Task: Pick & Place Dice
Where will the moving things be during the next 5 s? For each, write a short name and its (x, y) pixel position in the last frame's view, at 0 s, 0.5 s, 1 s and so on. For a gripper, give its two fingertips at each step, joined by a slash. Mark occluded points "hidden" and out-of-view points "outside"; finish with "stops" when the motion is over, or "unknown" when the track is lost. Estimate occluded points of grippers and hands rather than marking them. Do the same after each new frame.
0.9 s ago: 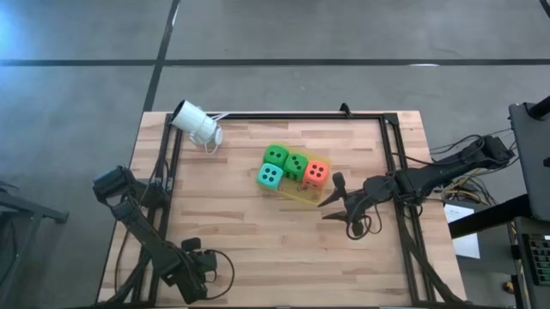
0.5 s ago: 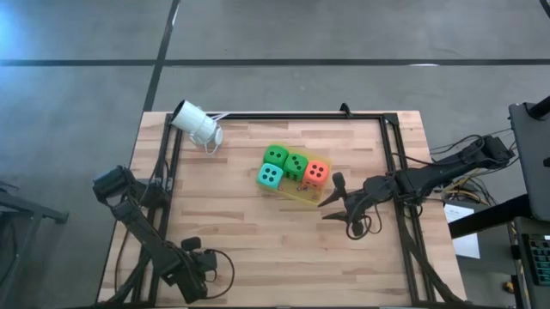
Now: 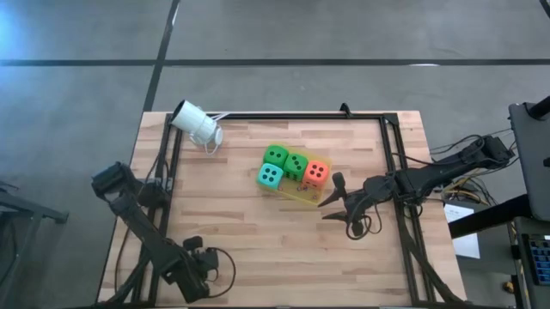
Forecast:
robot's left gripper: (206, 269)/(206, 272) (244, 232)/(244, 235) (277, 194)/(278, 197) (288, 189)/(288, 192) (287, 183)/(289, 191) (289, 178)/(292, 187) (290, 179)/(293, 188) (285, 177)/(286, 181) (264, 170)/(264, 170) (236, 166)/(236, 166) (217, 165)/(217, 165)
robot's right gripper: (322, 217)/(318, 207) (322, 217)/(318, 207) (322, 217)/(318, 207) (318, 213)/(314, 204) (309, 208)/(307, 199) (297, 192)/(295, 184) (297, 188)/(295, 180) (312, 193)/(310, 183) (329, 186)/(329, 185) (345, 182)/(345, 182) (357, 180)/(357, 180)

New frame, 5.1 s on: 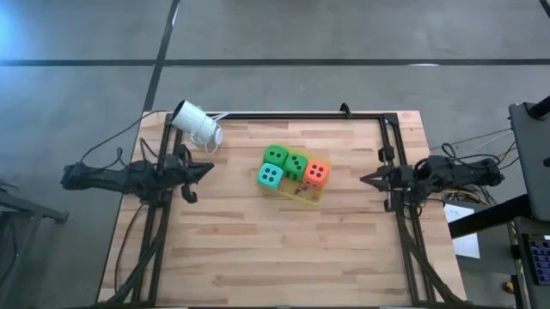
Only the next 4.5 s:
robot's right gripper: (359, 179)/(359, 179) (363, 179)/(363, 179) (352, 187)/(352, 187) (349, 190)/(349, 190) stops

